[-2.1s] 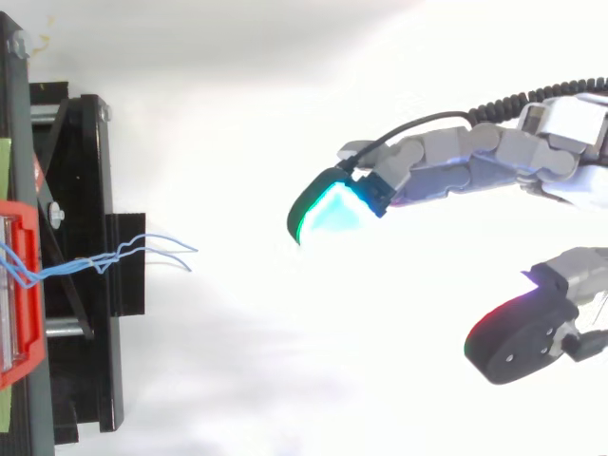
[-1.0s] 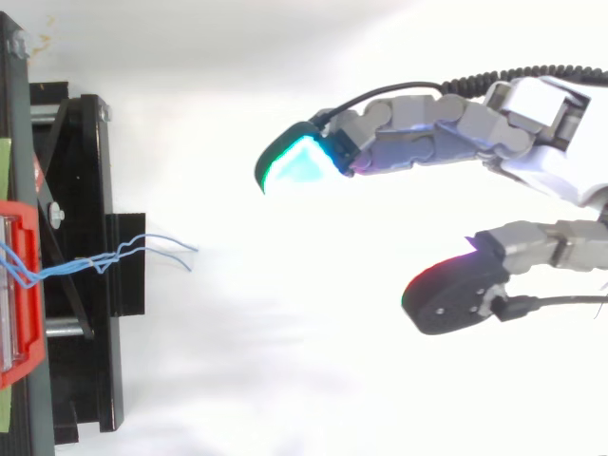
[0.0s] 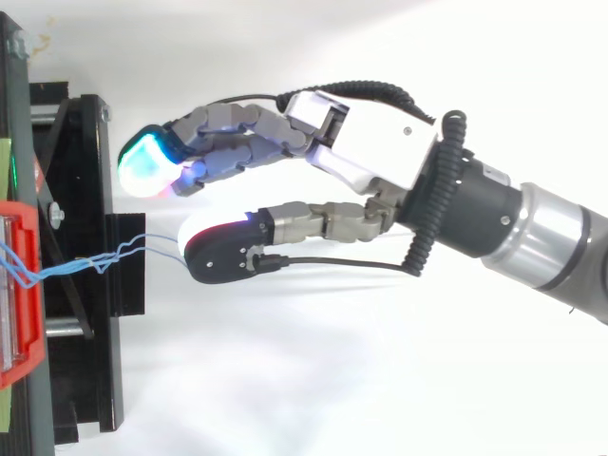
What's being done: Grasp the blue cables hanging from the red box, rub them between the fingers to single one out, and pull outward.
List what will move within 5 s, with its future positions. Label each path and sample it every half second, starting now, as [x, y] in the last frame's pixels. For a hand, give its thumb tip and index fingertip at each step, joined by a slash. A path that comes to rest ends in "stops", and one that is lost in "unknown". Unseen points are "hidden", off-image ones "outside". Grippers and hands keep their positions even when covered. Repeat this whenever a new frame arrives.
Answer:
blue cables: [91, 260] [91, 260] [91, 260] [91, 264] [91, 270] [91, 276] [92, 279] [95, 282] [99, 287] [104, 293] [108, 300]
robot hand: [183, 239]/[134, 189] [135, 267]/[90, 214] [115, 288]/[70, 242] [111, 300]/[70, 264] [101, 310]/[71, 282] [94, 327]/[72, 301] [93, 337]/[75, 313] [96, 338]/[79, 320] [101, 334]/[85, 325] [106, 329]/[90, 331] [106, 338]/[84, 343]

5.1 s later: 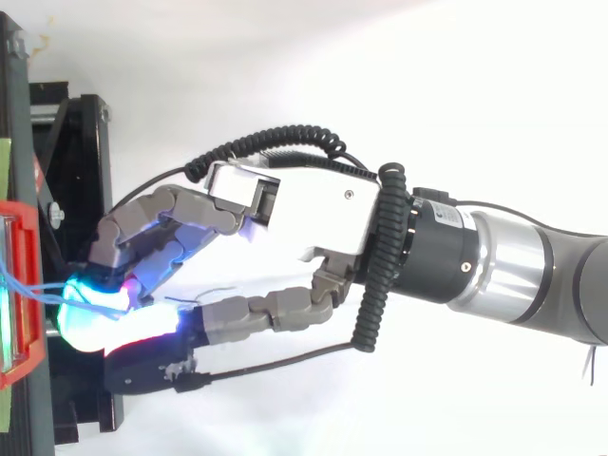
blue cables: [108, 301] [103, 311] [113, 304] [125, 297] [134, 295] [142, 290] [151, 287] [154, 285] [157, 284] [154, 281] [151, 277]
robot hand: [105, 340]/[83, 346] [114, 378]/[97, 359] [124, 358]/[118, 349] [143, 344]/[143, 336] [151, 342]/[157, 332] [161, 327]/[170, 322] [182, 314]/[186, 311] [192, 312]/[196, 311] [202, 310]/[205, 310] [200, 309]/[204, 306] [198, 309]/[202, 302]

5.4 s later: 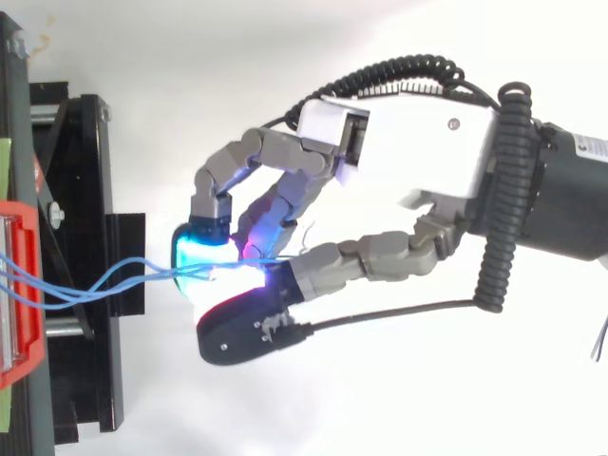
blue cables: [148, 275] [148, 269] [148, 263] [148, 260] [152, 265] [160, 275] [160, 281] [158, 280] [165, 273] [170, 276] [157, 257]
robot hand: [197, 309]/[200, 299] [190, 305]/[190, 293] [184, 301]/[179, 286] [170, 278]/[174, 282] [172, 275]/[181, 287] [188, 293]/[195, 297] [210, 331]/[199, 313] [185, 303]/[195, 311] [184, 267]/[194, 314] [190, 291]/[194, 315] [193, 290]/[196, 294]

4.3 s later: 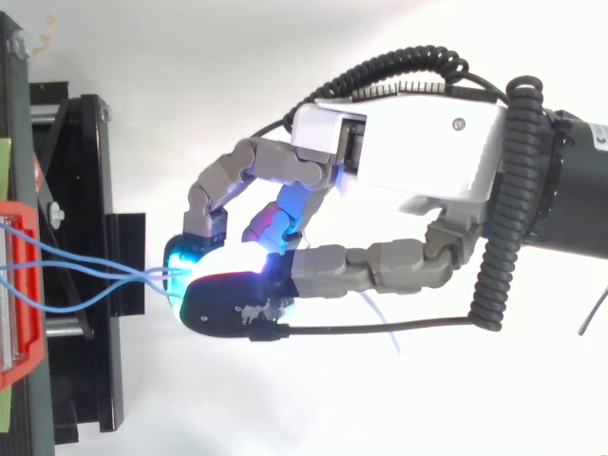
blue cables: [179, 281] [158, 268] [156, 240] [157, 238] [157, 248] [165, 256] [170, 264] [174, 268] [182, 249] [170, 229] [169, 220]
robot hand: [188, 277]/[192, 315] [193, 312]/[197, 313] [194, 258]/[194, 264] [202, 244]/[199, 254] [203, 243]/[202, 259] [219, 259]/[222, 270] [209, 275]/[220, 281] [191, 276]/[209, 288] [201, 267]/[215, 277] [206, 246]/[215, 249] [197, 205]/[214, 225]

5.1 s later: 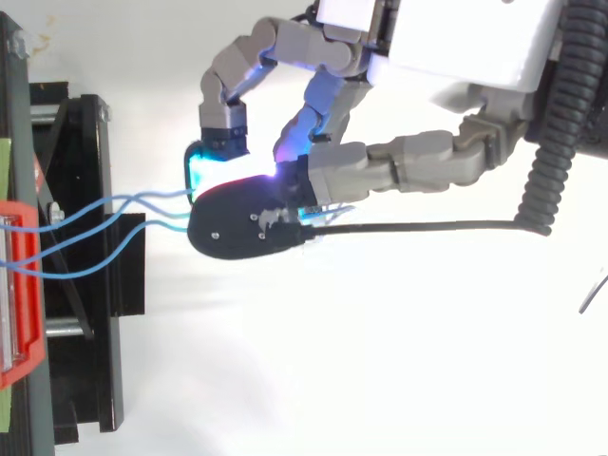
blue cables: [169, 219] [161, 217] [160, 212] [171, 211] [170, 207] [165, 206] [165, 201] [168, 189] [176, 181] [188, 175] [195, 174]
robot hand: [195, 196]/[214, 220] [216, 215]/[216, 210] [213, 222]/[212, 208] [185, 159]/[210, 205] [211, 201]/[211, 209] [234, 231]/[209, 211] [235, 227]/[211, 205] [252, 202]/[220, 192] [253, 168]/[229, 174] [242, 129]/[240, 153] [232, 104]/[247, 140]

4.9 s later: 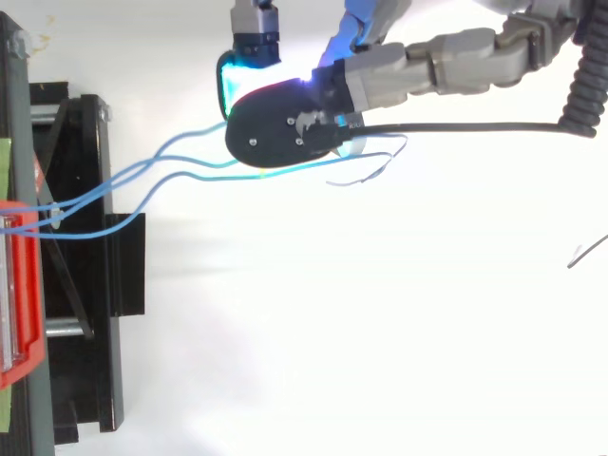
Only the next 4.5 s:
blue cables: [198, 171] [186, 188] [177, 206] [176, 214] [174, 218] [155, 224] [131, 233] [135, 238] [127, 257] [122, 263]
robot hand: [233, 97]/[248, 137] [228, 132]/[241, 155] [226, 167]/[238, 179] [236, 194]/[242, 206] [236, 204]/[244, 212] [223, 218]/[228, 220] [206, 237]/[205, 230] [227, 254]/[226, 250] [219, 295]/[211, 298] [207, 307]/[195, 308]

